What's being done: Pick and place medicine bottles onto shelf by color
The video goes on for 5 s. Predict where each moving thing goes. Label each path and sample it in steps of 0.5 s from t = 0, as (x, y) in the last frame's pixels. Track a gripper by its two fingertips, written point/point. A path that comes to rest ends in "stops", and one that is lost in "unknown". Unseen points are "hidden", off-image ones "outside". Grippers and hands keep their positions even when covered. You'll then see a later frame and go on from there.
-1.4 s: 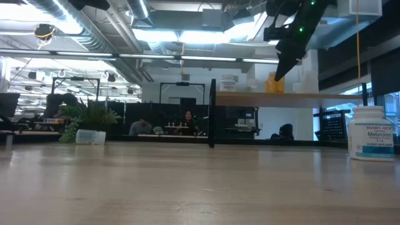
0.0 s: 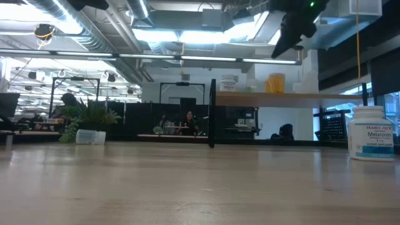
robot's left gripper: (107, 7)/outside outside outside outside outside outside outside outside outside outside outside
robot's right gripper: (271, 53)/(271, 53) (272, 20)/(272, 20) outside outside outside outside stops

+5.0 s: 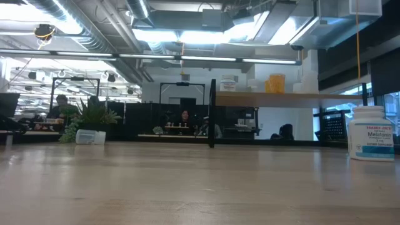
amber pill bottle with white cap: hidden hidden hidden hidden hidden hidden hidden hidden (1, 20) (13, 54) (25, 87)
robot's left gripper: outside outside outside outside outside outside outside outside outside (32, 69)/(20, 55) (30, 114)/(12, 104)

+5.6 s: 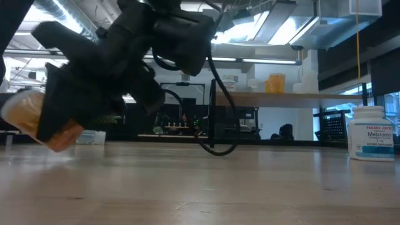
amber pill bottle with white cap: (42, 120) (86, 132) (132, 94) (139, 100) (149, 115) (162, 133) (167, 141) (163, 141) stops
robot's left gripper: (57, 144)/(43, 141) (102, 154)/(99, 151) (144, 109)/(153, 107) (152, 99)/(169, 97) (154, 123)/(172, 118) (156, 134)/(178, 128) (156, 119)/(183, 112) (133, 61)/(152, 49) (83, 41)/(78, 21) (78, 60)/(71, 49) (80, 2)/outside

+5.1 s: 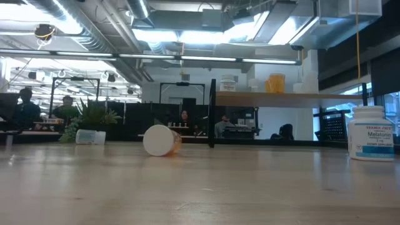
robot's left gripper: outside (92, 24)/(86, 12) (88, 22)/(80, 9) stops
robot's right gripper: outside outside outside/(212, 2) outside/(209, 13) outside/(211, 14) outside/(194, 13) (137, 6)/(168, 29) (128, 25)/(161, 57) (116, 33)/(161, 73) (103, 80)/(159, 95) (110, 99)/(164, 108)

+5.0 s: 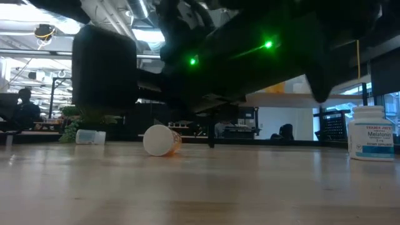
amber pill bottle with white cap: (162, 141) (162, 141) (156, 141) (157, 140) (159, 140) (161, 140) (164, 140) (164, 140) (164, 141) (171, 124) (194, 98)
robot's right gripper: (110, 99)/(164, 108) (124, 113)/(174, 121) (134, 127)/(180, 134) (138, 132)/(182, 137) (143, 135)/(184, 140) (151, 136)/(179, 140) (153, 138)/(179, 139) (151, 138)/(178, 139) (152, 138)/(178, 138) (157, 127)/(182, 127) (190, 89)/(212, 93)

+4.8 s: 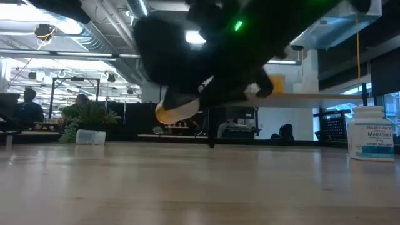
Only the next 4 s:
amber pill bottle with white cap: (179, 108) (216, 83) (257, 72) (299, 61) (307, 45) (278, 27) (297, 41) (295, 58) (286, 71)
robot's left gripper: (89, 22)/(80, 9) (89, 22)/(80, 9) (89, 22)/(80, 9) (91, 20)/(78, 12) (103, 17)/(97, 7) (123, 34)/(127, 27) (129, 39)/(135, 34) (133, 43)/(140, 39) (133, 47)/(140, 43)
robot's right gripper: (168, 102)/(192, 104) (217, 63)/(233, 73) (282, 44)/(286, 53) (320, 45)/(315, 54) (322, 12)/(319, 24) (273, 14)/(278, 26) (294, 32)/(299, 41) (298, 44)/(304, 50) (283, 58)/(289, 62)

